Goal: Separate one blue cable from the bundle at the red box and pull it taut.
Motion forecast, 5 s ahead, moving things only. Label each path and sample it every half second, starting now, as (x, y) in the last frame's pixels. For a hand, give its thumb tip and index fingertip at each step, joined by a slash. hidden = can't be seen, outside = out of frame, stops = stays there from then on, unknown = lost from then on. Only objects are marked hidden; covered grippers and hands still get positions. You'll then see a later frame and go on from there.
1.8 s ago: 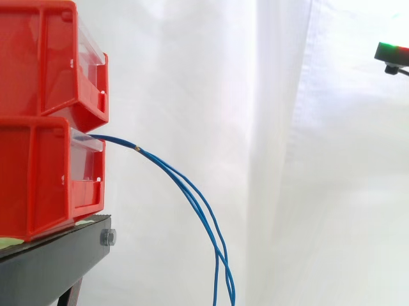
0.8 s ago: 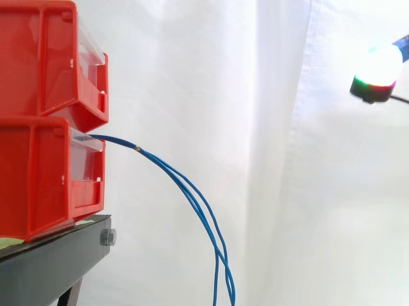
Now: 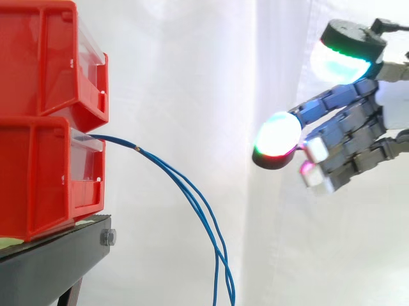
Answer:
blue cable with yellow marker: (190, 194) (190, 194) (190, 194) (190, 194) (190, 194) (190, 194) (190, 194) (190, 194) (191, 193) (196, 188) (203, 180)
plain blue cable: (188, 195) (188, 195) (188, 195) (188, 195) (188, 195) (188, 195) (188, 195) (188, 195) (189, 194) (194, 189) (199, 182)
plain blue cable: (195, 188) (195, 188) (195, 188) (195, 188) (195, 188) (195, 188) (196, 187) (196, 186) (197, 185) (201, 184) (206, 179)
five-fingered robot hand: (321, 62)/(262, 142) (270, 101)/(217, 167) (242, 119)/(181, 186) (214, 138)/(146, 205) (192, 149)/(117, 217) (196, 136)/(120, 203) (198, 139)/(123, 204) (201, 142)/(126, 205) (204, 144)/(129, 203) (204, 139)/(133, 191) (200, 130)/(139, 178)

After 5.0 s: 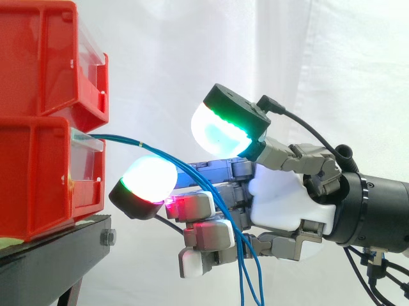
blue cable with yellow marker: (203, 180) (216, 171) (225, 162) (222, 159) (225, 159) (228, 159) (229, 159) stops
plain blue cable: (199, 182) (210, 169) (218, 159) (217, 157) (220, 157) (224, 157) (225, 156) (224, 155) (223, 154) (221, 154) (225, 154)
plain blue cable: (206, 179) (216, 167) (223, 158) (221, 157) (224, 156) (227, 156) stops
five-fingered robot hand: (200, 130)/(139, 178) (194, 123)/(145, 163) (189, 118)/(151, 149) (188, 119)/(158, 147) (189, 120)/(164, 148) (190, 120)/(170, 148) (193, 119)/(173, 149) (196, 116)/(173, 149) (198, 116)/(175, 148) (202, 126)/(179, 147) (203, 118)/(180, 148)

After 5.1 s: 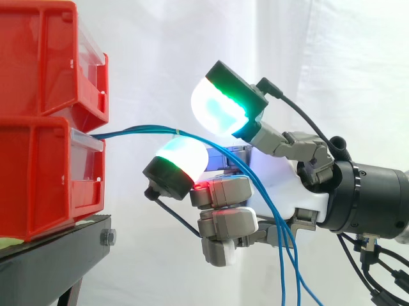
blue cable with yellow marker: (232, 157) (229, 159) (232, 157) (234, 157) (232, 152) (233, 150) (237, 150) (234, 152) (234, 152) (242, 154) (240, 154)
plain blue cable: (226, 154) (221, 155) (226, 155) (226, 153) (222, 146) (223, 144) (227, 146) stops
five-fingered robot hand: (199, 109)/(181, 149) (199, 123)/(183, 150) (210, 126)/(184, 150) (199, 112)/(184, 149) (200, 112)/(189, 142) (203, 113)/(192, 140) (203, 110)/(193, 143) (201, 116)/(194, 145) (204, 117)/(196, 143) (224, 148)/(197, 143) (215, 135)/(198, 144)

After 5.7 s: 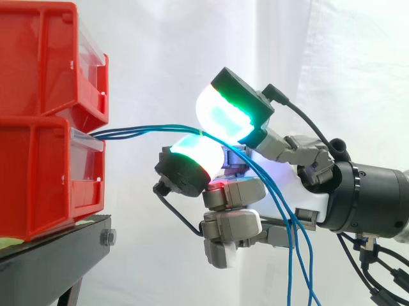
blue cable with yellow marker: (238, 153) (237, 154) (237, 154) (237, 153) (237, 152) (231, 150) (231, 154) (229, 157) (227, 159) (223, 160) (216, 160)
plain blue cable: (230, 149) (227, 150) (226, 150) (225, 148) (224, 147) (220, 142) (223, 149) (221, 152) (220, 156) (210, 165) (190, 183)
plain blue cable: (236, 149) (234, 151) (233, 151) (233, 150) (233, 148) (230, 144) (228, 148) (226, 153) (224, 157) (216, 168) (198, 187)
five-fingered robot hand: (204, 116)/(198, 145) (211, 123)/(198, 145) (215, 127)/(197, 144) (217, 128)/(196, 143) (219, 129)/(195, 142) (204, 115)/(194, 142) (209, 124)/(193, 143) (207, 127)/(193, 147) (205, 130)/(193, 151) (205, 130)/(193, 155) (208, 125)/(193, 161)

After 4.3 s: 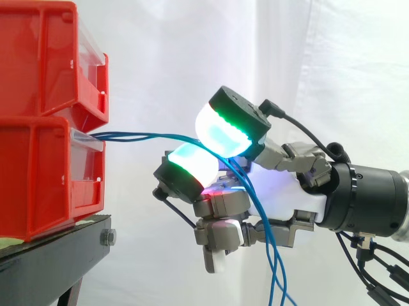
blue cable with yellow marker: (226, 161) (219, 160) (215, 159) (214, 161) (223, 154) (241, 180) (248, 193) (267, 181) (273, 172) (274, 167) (275, 163)
plain blue cable: (219, 157) (198, 176) (186, 187) (185, 189) (185, 190) (179, 199) (180, 201) (172, 205) stops
plain blue cable: (223, 160) (205, 180) (192, 191) (192, 193) (192, 194) (190, 196) stops
five-fingered robot hand: (204, 132)/(194, 153) (207, 127)/(193, 159) (199, 125)/(193, 162) (193, 136)/(193, 162) (200, 132)/(202, 156) (244, 169)/(248, 191) (260, 183)/(266, 205) (295, 174)/(300, 196) (305, 166)/(309, 188) (304, 161)/(307, 183) (304, 157)/(306, 179)

